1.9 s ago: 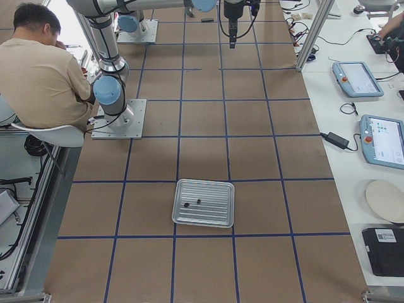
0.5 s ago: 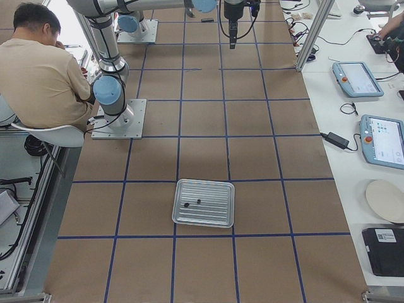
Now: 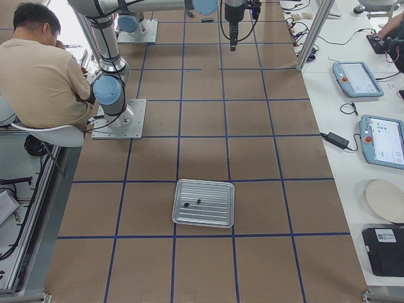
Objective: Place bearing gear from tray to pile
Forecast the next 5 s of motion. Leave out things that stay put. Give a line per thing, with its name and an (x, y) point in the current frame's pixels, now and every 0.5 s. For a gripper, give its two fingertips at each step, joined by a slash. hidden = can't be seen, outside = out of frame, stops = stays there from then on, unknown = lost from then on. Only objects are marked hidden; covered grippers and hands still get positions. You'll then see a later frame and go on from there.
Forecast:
small black bearing gear: (187, 205) (187, 205) (187, 205) (187, 205) (187, 205) (187, 205) (187, 205) hidden hidden (213, 124) hidden
robot's right gripper: (234, 42)/(234, 54) (237, 95)/(241, 111) (223, 158)/(228, 178) (199, 189)/(204, 209) (190, 194)/(196, 212) (188, 196)/(194, 212) (186, 201)/(191, 211) (185, 205)/(186, 208) (190, 181)/(191, 184) (210, 121)/(210, 123) (219, 78)/(218, 80)

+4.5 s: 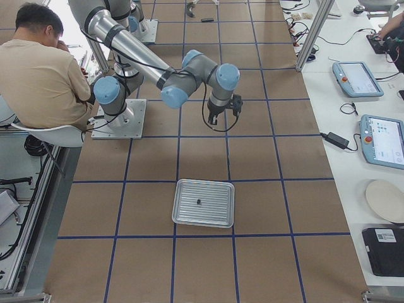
small black bearing gear: (213, 124) hidden hidden hidden hidden (219, 74) stops
robot's left gripper: outside outside outside outside outside (221, 6)/(222, 14) (223, 40)/(224, 49) (219, 65)/(219, 74) (220, 68)/(221, 78) (216, 68)/(218, 78) (217, 72)/(218, 76)
robot's right gripper: (210, 120)/(210, 122) (219, 77)/(218, 79) (221, 62)/(220, 63) (223, 59)/(220, 64) (232, 64)/(227, 77) (230, 98)/(230, 113) (217, 151)/(221, 169) (205, 178)/(211, 196) (197, 187)/(203, 205) (196, 191)/(202, 207) (196, 199)/(198, 204)

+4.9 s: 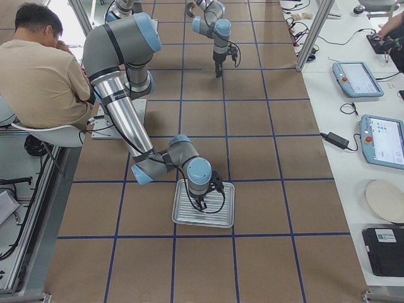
small black bearing gear: (219, 74) (222, 55) (225, 35) (227, 21) hidden hidden hidden hidden hidden hidden hidden
small black bearing gear: hidden hidden hidden (215, 112) hidden hidden hidden hidden (224, 69) stops
robot's left gripper: (217, 71)/(218, 77) (219, 71)/(219, 73) (227, 45)/(227, 48) (225, 15)/(224, 18) (216, 6)/(215, 8) (212, 10)/(212, 12) (215, 5)/(214, 10) (227, 8)/(225, 14) (228, 32)/(228, 40) (221, 54)/(222, 62) (222, 59)/(223, 68)
robot's right gripper: (196, 198)/(199, 205) (197, 196)/(198, 199) (207, 152)/(207, 155) (214, 101)/(214, 103) (219, 70)/(218, 72) (220, 61)/(219, 63) (223, 58)/(217, 66) (236, 58)/(231, 70) (245, 51)/(242, 65) (241, 42)/(239, 56) (236, 43)/(236, 56)

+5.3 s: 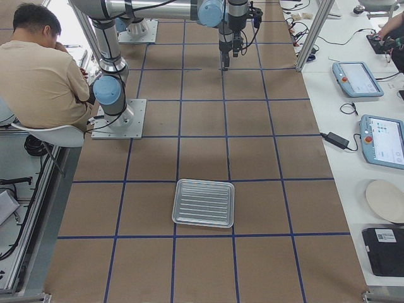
robot's left gripper: (224, 61)/(226, 70) (223, 64)/(224, 71) (223, 67)/(224, 70) (223, 67)/(224, 69) (227, 53)/(228, 55) (227, 22)/(227, 24) (218, 10)/(218, 12) (216, 8)/(215, 10) (214, 8)/(214, 10) (214, 9)/(214, 10) (215, 5)/(214, 11)

